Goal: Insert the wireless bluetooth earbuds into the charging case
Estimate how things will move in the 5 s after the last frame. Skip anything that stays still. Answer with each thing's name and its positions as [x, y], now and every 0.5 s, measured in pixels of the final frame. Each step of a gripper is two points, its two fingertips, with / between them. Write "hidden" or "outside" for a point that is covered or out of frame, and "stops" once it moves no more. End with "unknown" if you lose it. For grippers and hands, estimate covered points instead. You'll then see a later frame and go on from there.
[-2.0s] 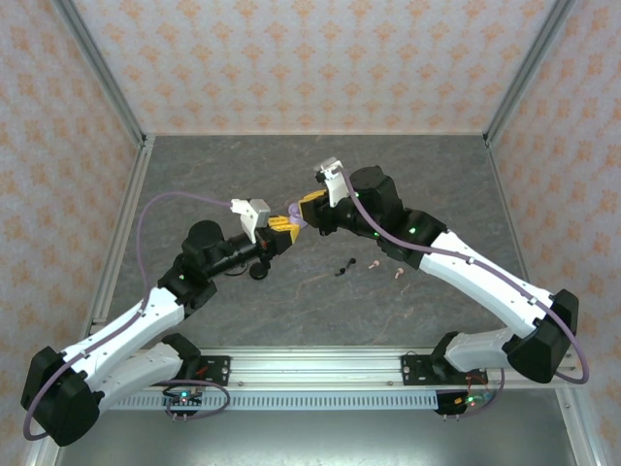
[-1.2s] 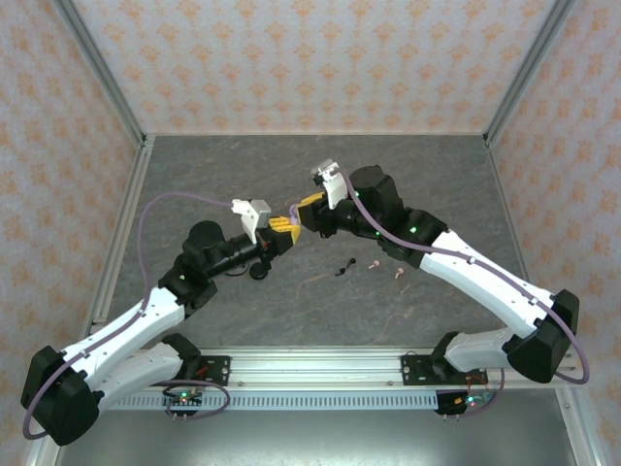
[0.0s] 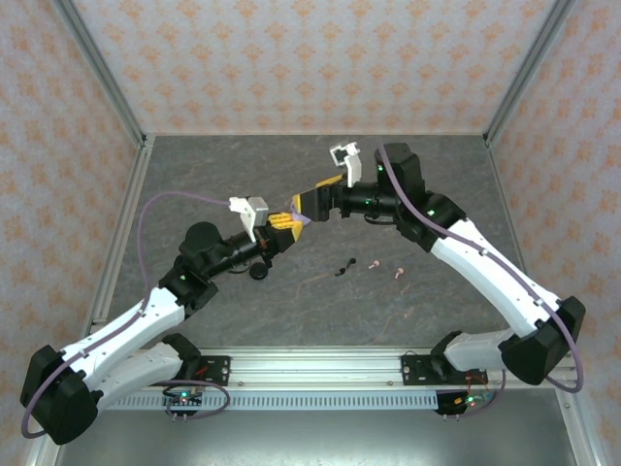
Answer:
purple charging case: [300, 214] [299, 214] [301, 216] hidden hidden hidden [336, 221] stops
robot's left gripper: [299, 220]/[301, 222] [300, 218]/[302, 221] [301, 220]/[303, 222] [309, 215]/[311, 217] [337, 216]/[339, 216] [334, 221]/[344, 220] [317, 205]/[335, 204] [244, 191]/[267, 185] [189, 219]/[211, 204] [184, 235]/[207, 220] [184, 239]/[207, 224]
robot's right gripper: [295, 200]/[317, 188] [290, 210]/[301, 202] [300, 213]/[312, 201] [366, 187]/[397, 194] [377, 201]/[409, 211] [378, 206]/[411, 215] [375, 209]/[408, 216] [318, 240]/[350, 231] [279, 292]/[288, 259] [264, 288]/[260, 257] [261, 282]/[258, 258]

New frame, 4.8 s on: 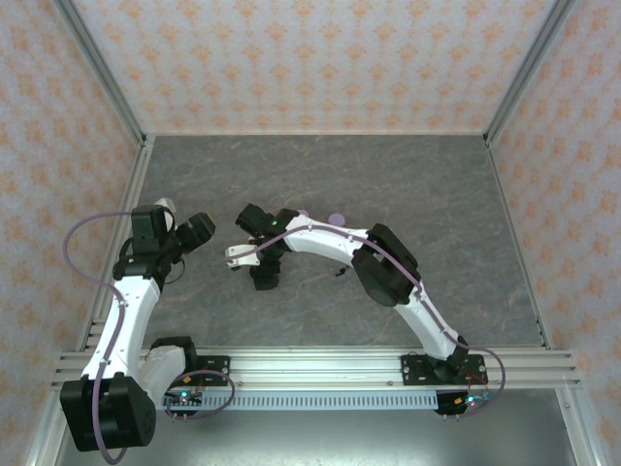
black charging case: [258, 271] [258, 271] hidden [272, 211] [272, 211] [272, 211] [272, 209] [275, 200] [282, 202] stops
robot's left gripper: [184, 238]/[208, 223] [184, 241]/[207, 225] [195, 228]/[216, 217] [238, 210]/[250, 210] [259, 213]/[267, 212] [267, 213]/[272, 213] [269, 211]/[271, 210] [272, 205]/[274, 206] [283, 207]/[285, 210] stops
robot's right gripper: [260, 285]/[256, 259] [261, 279]/[259, 261] [270, 259]/[271, 244] [273, 217]/[278, 198] [272, 218]/[277, 199] [269, 220]/[275, 199] [270, 221]/[280, 193] [304, 211]/[330, 186] [292, 199]/[313, 181] [290, 193]/[313, 178] [299, 186]/[323, 173]

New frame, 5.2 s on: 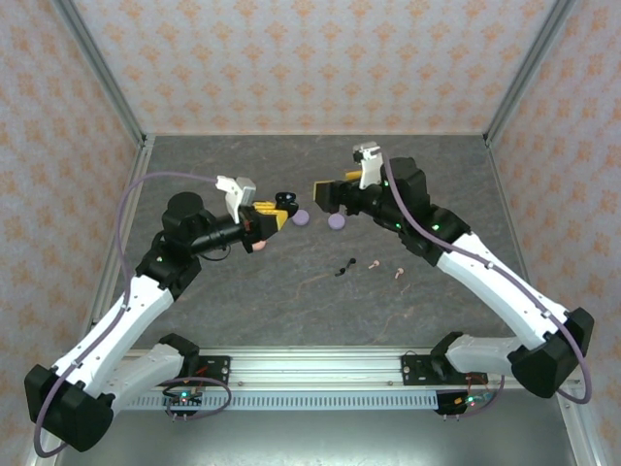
black charging case: [286, 204] [285, 210] [285, 211] [286, 211] [291, 207] [295, 203] [310, 199] [323, 200] [325, 198] [325, 198] [303, 201]
robot's left gripper: [283, 210]/[285, 213] [280, 216]/[282, 220] [280, 218]/[282, 223] [280, 219]/[282, 223] [282, 218]/[284, 222] [285, 212]/[288, 216] [308, 205]/[310, 208] [321, 204]/[323, 207] [322, 203]/[324, 206] [322, 203]/[324, 206] [303, 203]/[305, 206]
robot's right gripper: [317, 185]/[346, 177] [350, 232]/[375, 233] [345, 258]/[361, 259] [345, 259]/[358, 260] [349, 260]/[357, 261] [351, 246]/[356, 246] [345, 189]/[350, 190] [333, 186]/[339, 186] [330, 190]/[335, 190] [324, 192]/[340, 193] [351, 199]/[369, 201]

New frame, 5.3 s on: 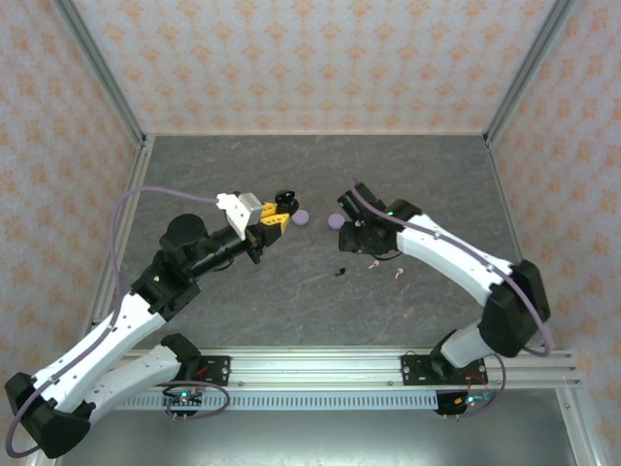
robot's right gripper: [347, 242]/[365, 243] [342, 261]/[356, 262] [348, 267]/[354, 268] [348, 271]/[354, 271] [343, 266]/[348, 267] [336, 264]/[344, 264] [331, 262]/[339, 262] [332, 265]/[339, 265] [330, 268]/[339, 267] [332, 275]/[342, 274] [335, 277]/[344, 276]

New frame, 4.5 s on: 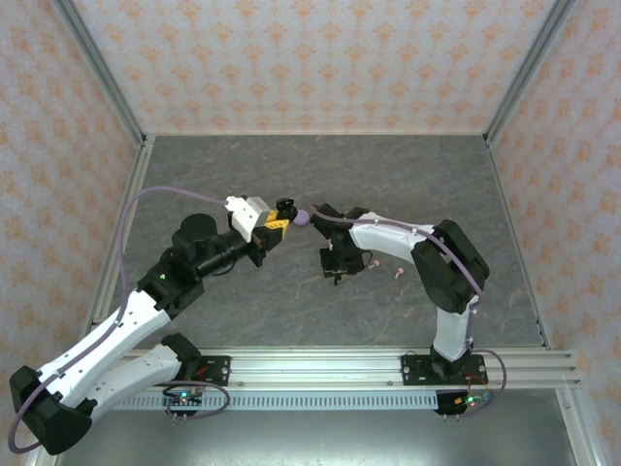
black charging case: [286, 210] [286, 210] [287, 209] [294, 207] [306, 197] stops
black earbud: [337, 280] [338, 280] [336, 267] hidden hidden hidden hidden hidden hidden hidden hidden
robot's left gripper: [283, 217]/[286, 220] [283, 217]/[286, 220] [283, 217]/[286, 220] [291, 213]/[294, 216] [302, 203]/[305, 207] [303, 201]/[306, 204] stops
robot's right gripper: [332, 275]/[342, 274] [335, 277]/[344, 276] [336, 276]/[343, 276] [326, 208]/[333, 208] [324, 175]/[330, 175] [314, 179]/[321, 178] [310, 185]/[317, 185] [307, 188]/[316, 187] [307, 186]/[325, 187] [304, 190]/[324, 190] [301, 193]/[317, 193]

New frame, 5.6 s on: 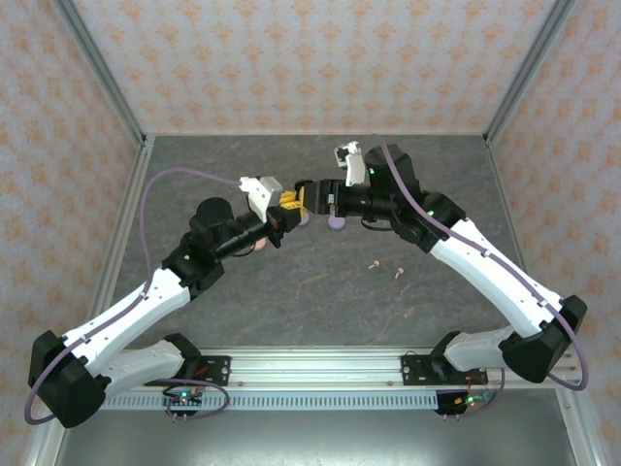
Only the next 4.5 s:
black charging case: [305, 192] [304, 191] [304, 191] [303, 191] [302, 190] [302, 190] [302, 190] [306, 195] [310, 201] [314, 206]
robot's left gripper: [302, 198]/[305, 201] [301, 197]/[304, 200] [301, 197]/[304, 200] [300, 196]/[303, 199] [299, 196]/[302, 199] [300, 197]/[303, 199] [300, 197]/[303, 199] [300, 197]/[303, 199] [306, 205]/[308, 208] [311, 210]/[313, 213]
robot's right gripper: [301, 195]/[318, 194] [300, 196]/[318, 194] [298, 193]/[315, 191] [298, 195]/[314, 193] [296, 196]/[313, 194] [294, 198]/[310, 196] [291, 198]/[307, 196] [290, 196]/[307, 193] [313, 189]/[335, 187] [300, 187]/[312, 185]

